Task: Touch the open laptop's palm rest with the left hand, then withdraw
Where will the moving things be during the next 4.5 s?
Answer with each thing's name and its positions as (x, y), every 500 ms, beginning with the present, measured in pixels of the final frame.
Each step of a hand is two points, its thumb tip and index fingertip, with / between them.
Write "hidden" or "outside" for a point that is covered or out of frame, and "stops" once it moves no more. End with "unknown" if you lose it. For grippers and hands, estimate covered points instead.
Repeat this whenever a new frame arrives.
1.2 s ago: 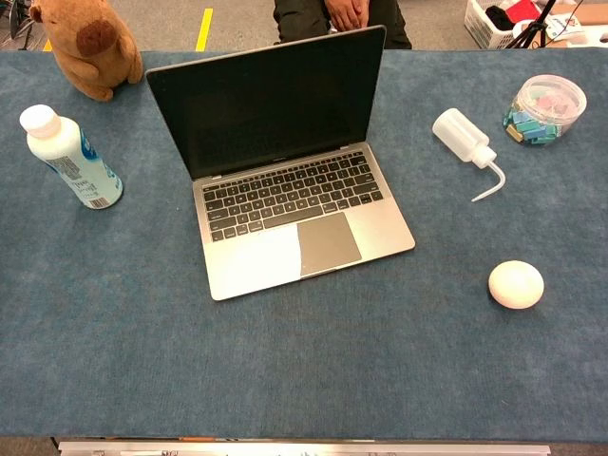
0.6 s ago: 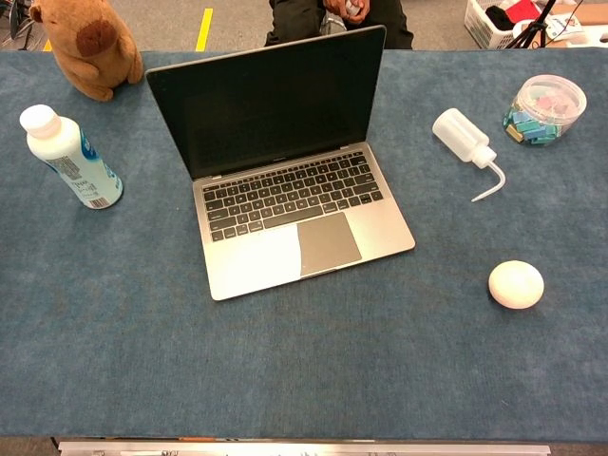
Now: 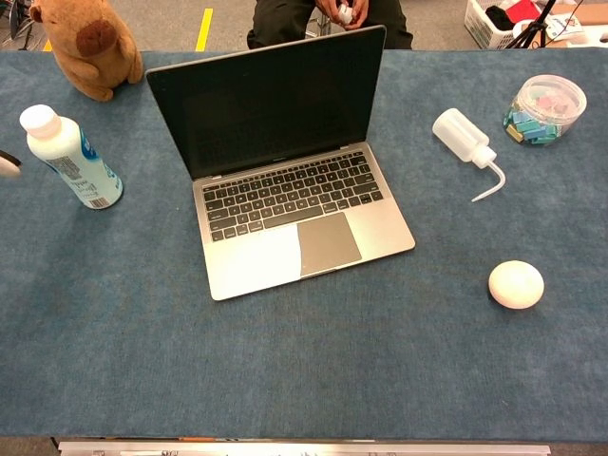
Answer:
white five-fingered robot hand: (0, 239)/(20, 173) (78, 307)/(127, 240) (135, 340)/(185, 272) (169, 354)/(214, 275) (194, 364)/(238, 281) (201, 364)/(246, 283) (204, 361)/(248, 280) (203, 361)/(248, 279) (200, 355)/(245, 271) (146, 300)/(176, 206)
human hand on the right: (353, 15)/(346, 28) (342, 5)/(341, 13) (345, 15)/(341, 26) (344, 17)/(340, 28) outside outside outside outside outside outside

